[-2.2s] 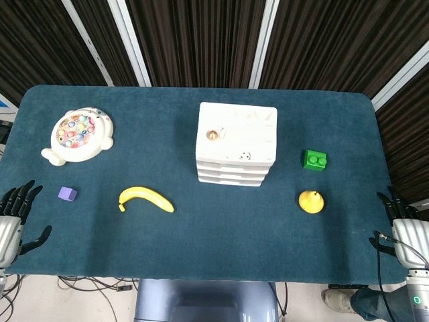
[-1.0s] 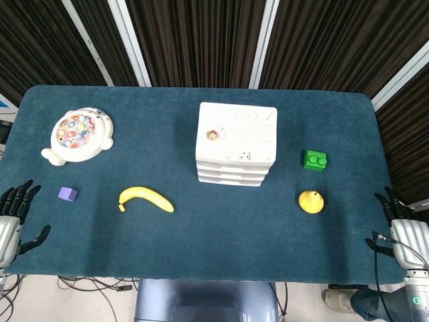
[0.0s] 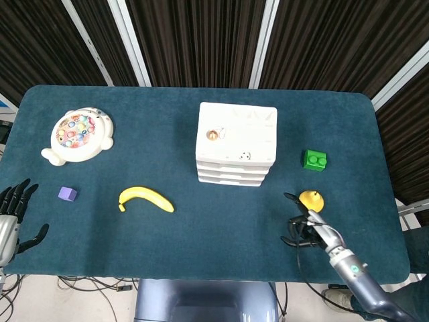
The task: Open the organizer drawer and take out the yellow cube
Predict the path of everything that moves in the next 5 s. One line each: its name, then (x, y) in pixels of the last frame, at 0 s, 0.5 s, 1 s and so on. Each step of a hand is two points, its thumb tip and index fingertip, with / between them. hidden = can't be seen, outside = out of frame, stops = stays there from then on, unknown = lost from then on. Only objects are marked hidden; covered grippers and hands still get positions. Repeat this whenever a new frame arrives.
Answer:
right robot hand: (281, 237)/(284, 194) (259, 223)/(265, 182) (243, 214)/(250, 174) (232, 210)/(240, 171) (224, 207)/(231, 169) (220, 204)/(227, 168) (216, 203)/(223, 168) (214, 202)/(221, 168) (213, 201)/(220, 167) (212, 203)/(219, 168) (212, 207)/(218, 171)

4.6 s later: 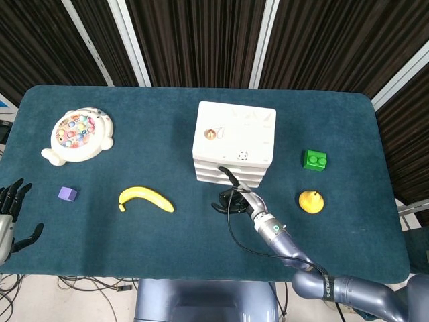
yellow cube: hidden hidden hidden (233, 164) (232, 167) (232, 171) (231, 175) (231, 178) stops
clear plastic drawer: (233, 146) (232, 150) (231, 154) (230, 159) (229, 164) (227, 169) (226, 174) (225, 178) stops
right robot hand: (212, 204)/(219, 168) (212, 208)/(217, 171) (211, 213)/(216, 176) (211, 218)/(214, 181) (210, 224)/(212, 186) (210, 229)/(211, 190) (209, 235)/(210, 195) (209, 239)/(209, 199) (210, 241)/(209, 200) (214, 244)/(212, 203) (227, 249)/(225, 202)

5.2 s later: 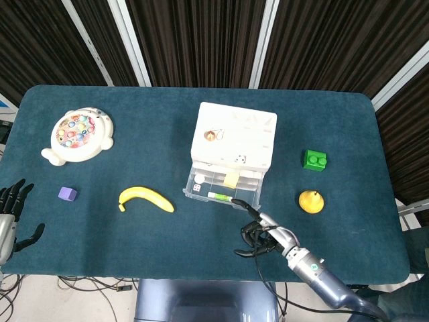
right robot hand: (235, 252)/(232, 200) (253, 230)/(245, 180) (258, 204)/(243, 164) (245, 192)/(226, 162) (231, 194)/(209, 169) (227, 193)/(202, 175) (228, 189)/(204, 176) (228, 188)/(208, 178) (228, 187)/(212, 178) (229, 187)/(218, 178) (228, 186)/(222, 176)

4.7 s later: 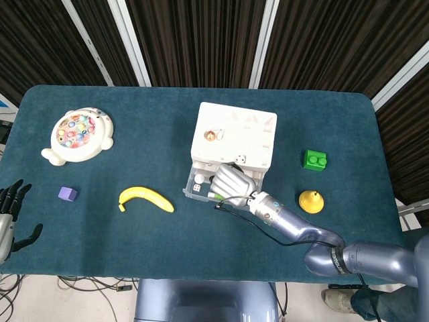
right robot hand: (229, 187)/(220, 177) (228, 186)/(223, 176) (227, 186)/(224, 175) (229, 183)/(225, 172) (248, 174)/(243, 162) (285, 163)/(281, 151) (308, 179)/(305, 166) (317, 201)/(314, 189) (313, 222)/(311, 210) (301, 229)/(300, 217) (287, 229)/(285, 216)

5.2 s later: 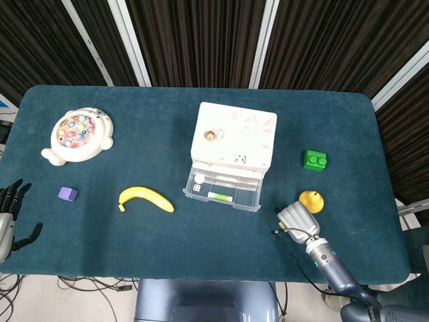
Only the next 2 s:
right robot hand: (285, 231)/(277, 210) (296, 228)/(288, 201) (342, 215)/(338, 172) (347, 235)/(345, 189) (350, 246)/(349, 199)

